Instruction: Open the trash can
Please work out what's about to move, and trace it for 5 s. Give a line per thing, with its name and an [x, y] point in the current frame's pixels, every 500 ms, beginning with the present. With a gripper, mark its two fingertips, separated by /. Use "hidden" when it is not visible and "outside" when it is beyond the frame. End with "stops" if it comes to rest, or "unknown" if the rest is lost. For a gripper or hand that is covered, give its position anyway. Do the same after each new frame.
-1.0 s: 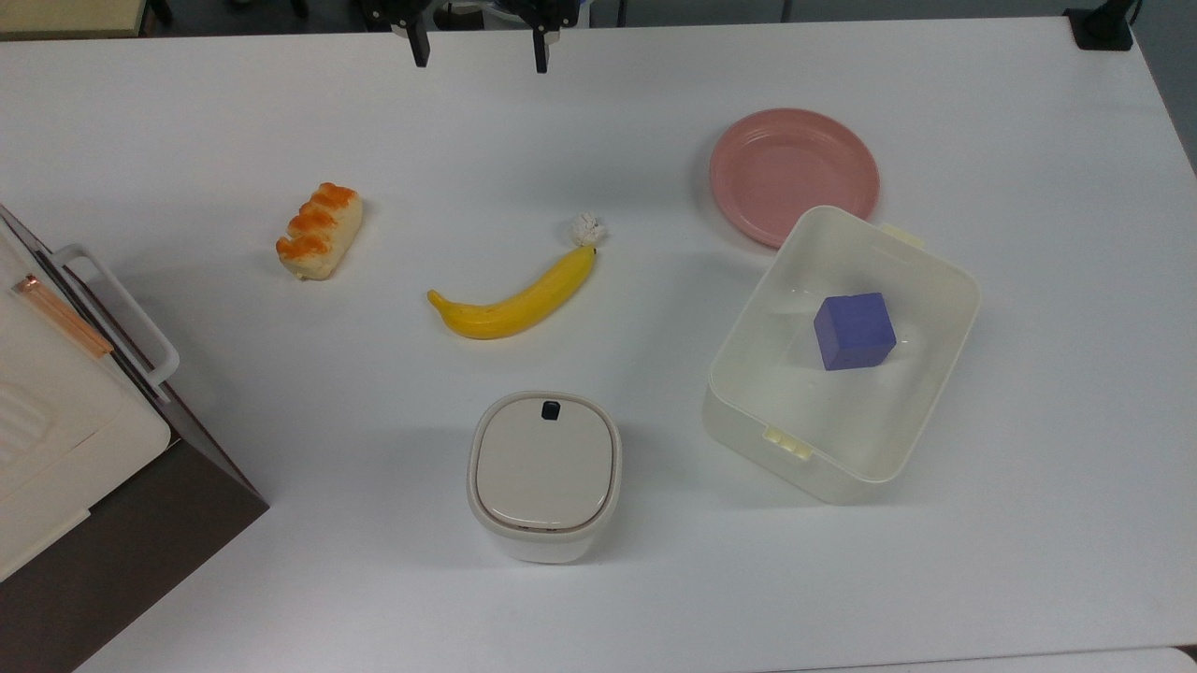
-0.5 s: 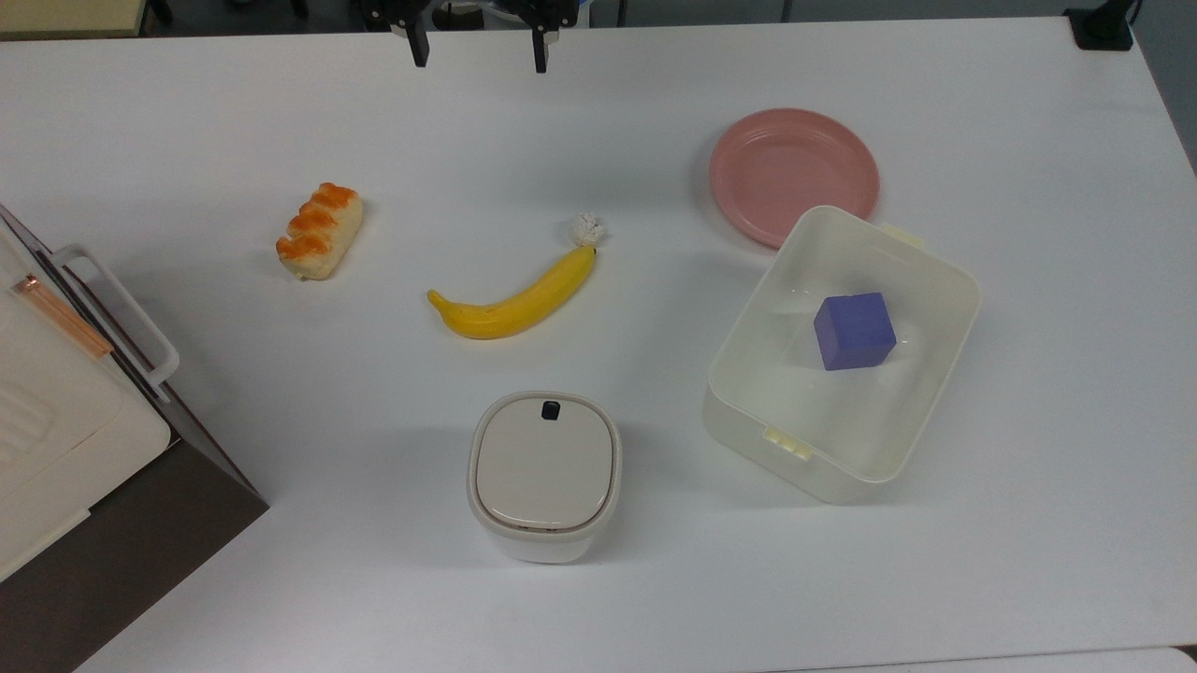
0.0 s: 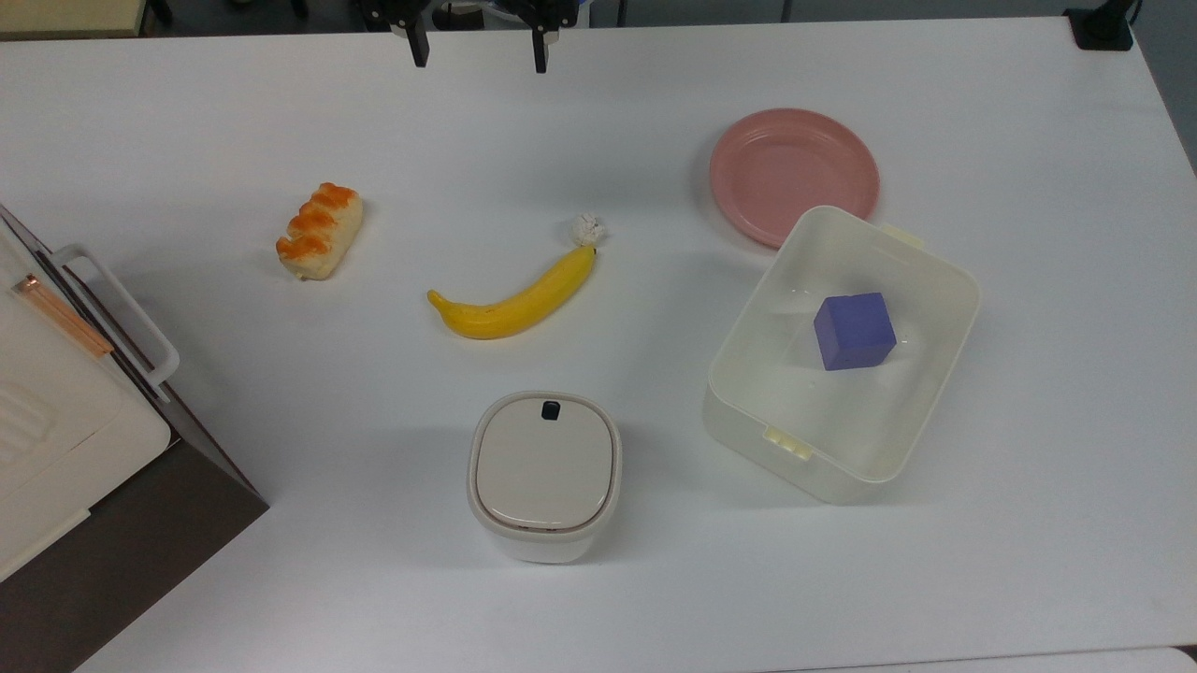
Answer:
gripper: [429, 63]/[537, 68] [430, 66]/[538, 71] [430, 67]/[538, 72] [430, 68]/[538, 74] [433, 87]/[539, 93] [447, 123]/[536, 126] [470, 167]/[492, 167] [473, 248]/[479, 248] [467, 326]/[473, 326] [462, 395]/[468, 395] [513, 419]/[518, 419]

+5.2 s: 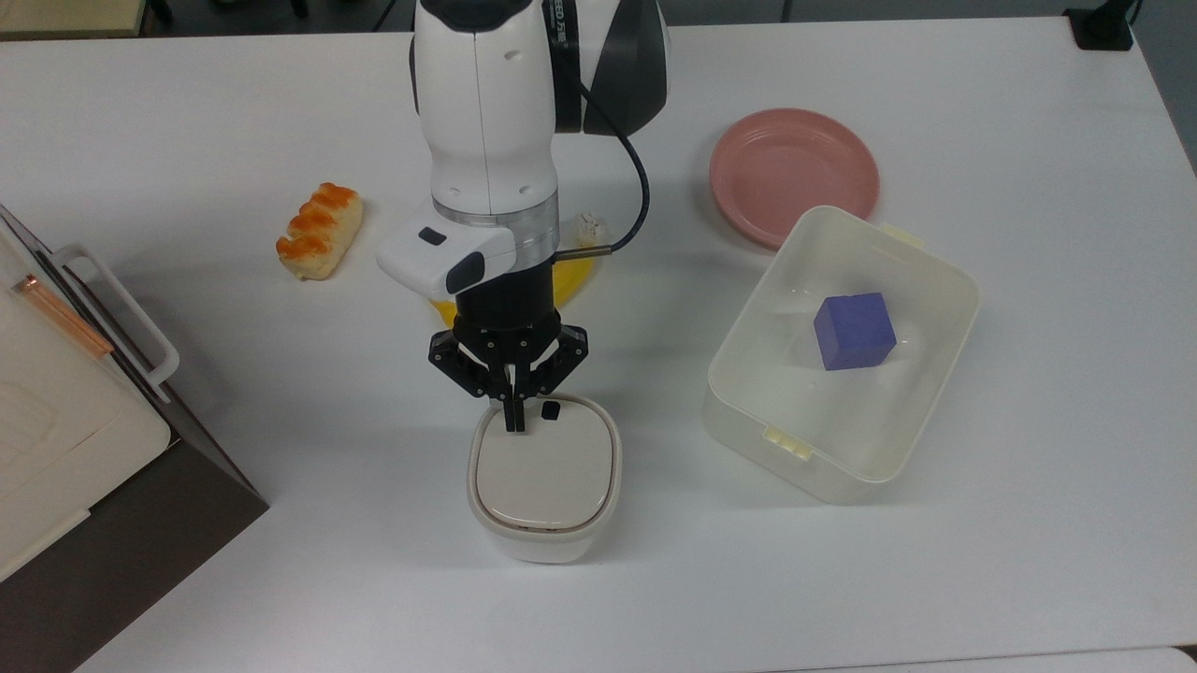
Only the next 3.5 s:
gripper: [514, 426]/[519, 426] [515, 430]/[520, 430] [514, 432]/[519, 432] [495, 411]/[502, 411] [472, 338]/[484, 338] [462, 207]/[510, 207] [442, 119]/[550, 119] [436, 78]/[543, 79]

